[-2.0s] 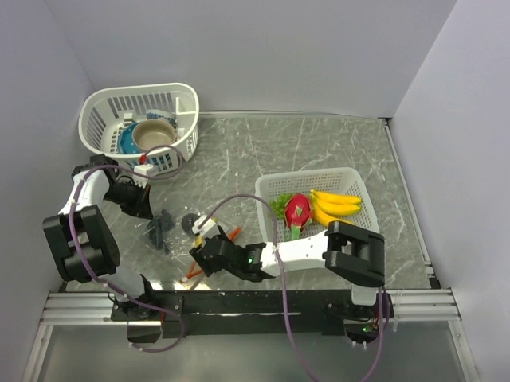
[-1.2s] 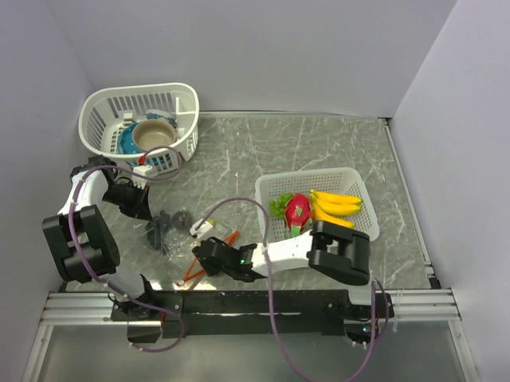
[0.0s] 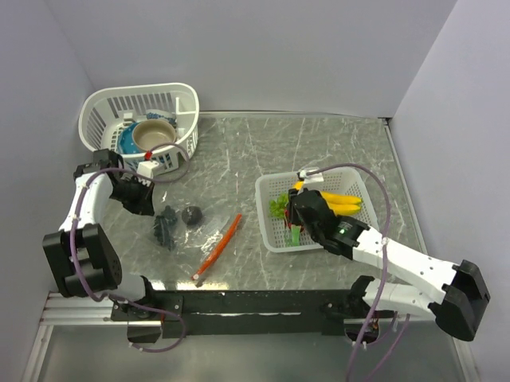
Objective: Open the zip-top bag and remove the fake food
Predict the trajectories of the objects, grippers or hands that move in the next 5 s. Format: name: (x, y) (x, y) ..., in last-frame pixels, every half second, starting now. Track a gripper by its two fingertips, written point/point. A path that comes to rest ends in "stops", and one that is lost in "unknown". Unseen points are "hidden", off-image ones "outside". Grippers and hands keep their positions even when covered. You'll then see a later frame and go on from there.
clear zip-top bag with orange zipper: (194, 235) (194, 234) (190, 230) (190, 230) (190, 230) (190, 230) (189, 230) (189, 229) (185, 227) (184, 227) (189, 234)
single yellow banana: (307, 202) (324, 211) (333, 232) stops
dark grape bunch: (165, 227) (165, 226) (165, 226) (165, 226) (165, 226) (165, 226) (165, 226) (164, 227) (165, 229) (165, 231) (173, 234)
dark round mangosteen with green top: (191, 216) (193, 215) (192, 215) (192, 214) (193, 213) (193, 213) (192, 214) (191, 216) (184, 217) (179, 218) hidden
robot's left gripper: (154, 213)/(154, 213) (156, 214)/(156, 214) (154, 218)/(154, 218) (153, 218)/(153, 218) (154, 219)/(154, 219) (153, 220)/(153, 220) (153, 221)/(153, 221) (152, 221)/(152, 221) (155, 226)/(155, 226) (157, 228)/(157, 228) (177, 225)/(177, 225)
robot's right gripper: (288, 205)/(298, 204) (249, 222)/(275, 209) (218, 254)/(235, 239) (202, 245)/(219, 231) (211, 247)/(228, 234) (212, 251)/(228, 238) (207, 247)/(223, 234) (199, 247)/(215, 234) (186, 237)/(207, 220) (176, 237)/(195, 218) (174, 249)/(193, 229)

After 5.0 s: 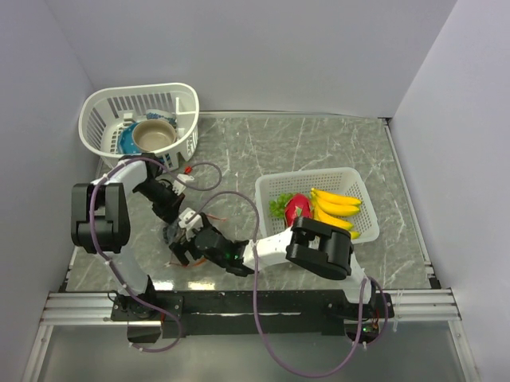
clear zip-top bag with orange zipper: (188, 235) (196, 224) (192, 222) (190, 224) (197, 228) (198, 231) (197, 232) (196, 232) (200, 230) (204, 230) (203, 234)
dark grape bunch: (173, 234) (176, 233) (176, 234) (175, 234) (175, 227) (175, 225) (175, 224) (174, 223) (182, 223) (199, 225) (197, 233)
robot's left gripper: (177, 225)/(177, 225) (181, 228)/(181, 228) (182, 230)/(182, 230) (182, 230)/(182, 230) (169, 210)/(169, 210) (159, 210)/(171, 221) (146, 221)/(161, 228) (160, 219)/(167, 223) (170, 213)/(170, 213) (182, 221)/(182, 221) (182, 223)/(182, 223)
robot's right gripper: (174, 249)/(193, 229) (195, 232)/(215, 216) (180, 228)/(200, 212) (189, 229)/(189, 228) (206, 241)/(206, 241) (200, 248)/(211, 239) (201, 249)/(213, 240) (202, 250)/(213, 241) (203, 251)/(215, 241) (204, 252)/(223, 237) (197, 252)/(214, 237)

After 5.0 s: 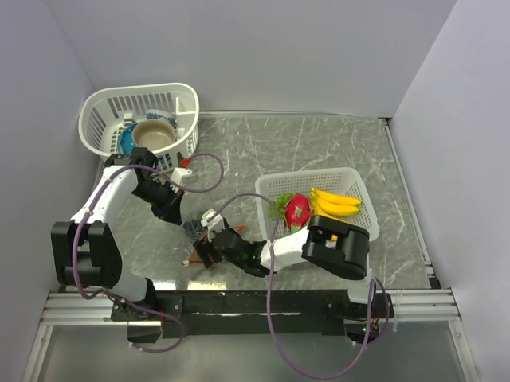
clear zip-top bag with orange zipper: (202, 234) (198, 231) (198, 229) (202, 228) (202, 228) (202, 228) (204, 227) stops
dark grape bunch: (197, 233) (209, 238) (235, 245) (281, 207) (319, 215) (322, 218) stops
dark round mangosteen with green top: hidden (214, 228) (213, 224) (213, 223) (213, 223) (213, 223) (212, 222) (211, 219) (207, 213) (208, 211) (212, 208)
robot's left gripper: (182, 223)/(182, 223) (180, 220)/(180, 220) (170, 215)/(170, 215) (170, 216)/(170, 216) (170, 216)/(170, 216) (170, 217)/(170, 217) (170, 217)/(170, 217) (169, 217)/(169, 217) (156, 182)/(173, 193) (186, 195)/(202, 204) (191, 192)/(209, 202)
robot's right gripper: (197, 252)/(213, 237) (213, 254)/(220, 248) (234, 254)/(241, 248) (281, 207)/(290, 205) (285, 207)/(312, 205) (226, 251)/(230, 248) (212, 249)/(217, 245) (210, 247)/(226, 235) (205, 243)/(221, 232) (206, 245)/(221, 235) (206, 247)/(221, 237)

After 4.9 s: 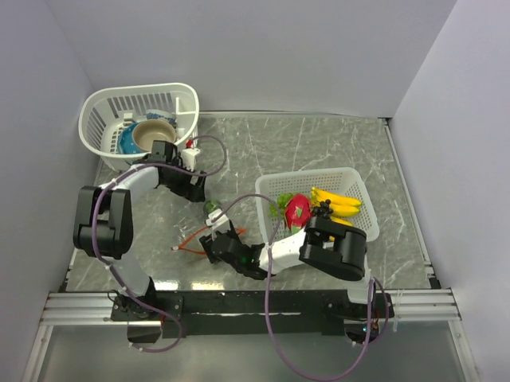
clear zip-top bag with orange zipper: (202, 224) (217, 222) (217, 220) (213, 221) (211, 223) (208, 224) (206, 224) (202, 220) (199, 212) (191, 212) (185, 213)
robot's left gripper: (187, 190)/(205, 199) (199, 197)/(215, 210) (196, 205)/(208, 222) (193, 212)/(204, 230) (183, 212)/(197, 228) (170, 205)/(187, 212) (183, 203)/(183, 203) (181, 196)/(181, 196) (187, 186)/(187, 186) (176, 212)/(176, 212) (162, 219)/(162, 219)
robot's right gripper: (206, 246)/(221, 237) (211, 239)/(234, 227) (213, 227)/(235, 215) (205, 225)/(227, 211) (205, 227)/(226, 213) (211, 239)/(232, 225) (209, 235)/(231, 221) (217, 237)/(240, 225) (220, 242)/(242, 230) (217, 243)/(240, 230) (209, 228)/(231, 216)

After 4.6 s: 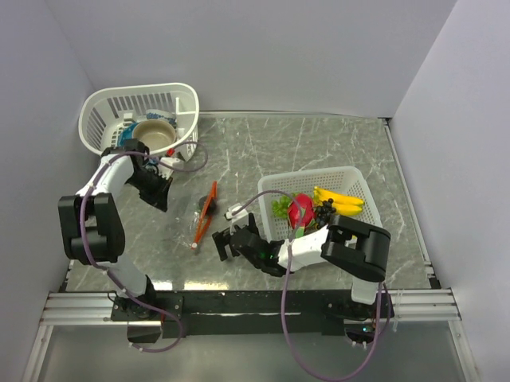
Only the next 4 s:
clear zip-top bag with orange zipper: (188, 213) (184, 213) (180, 213) (181, 212) (182, 211) (183, 212) (192, 214) (216, 219) (226, 228)
dark round mangosteen with green top: (207, 205) (205, 205) (202, 206) hidden hidden hidden (245, 206) (294, 196) (284, 189)
robot's left gripper: (167, 210)/(167, 210) (162, 219)/(162, 219) (162, 219)/(162, 219) (164, 218)/(164, 218) (165, 218)/(165, 218) (167, 218)/(167, 218) (169, 219)/(169, 219) (194, 209)/(194, 209) (186, 183)/(199, 197)
robot's right gripper: (216, 243)/(238, 230) (202, 218)/(224, 205) (191, 222)/(210, 207) (197, 214)/(217, 200) (195, 210)/(211, 198) (207, 214)/(220, 205) (241, 210)/(256, 201) (295, 201)/(323, 202) (307, 196)/(335, 202)

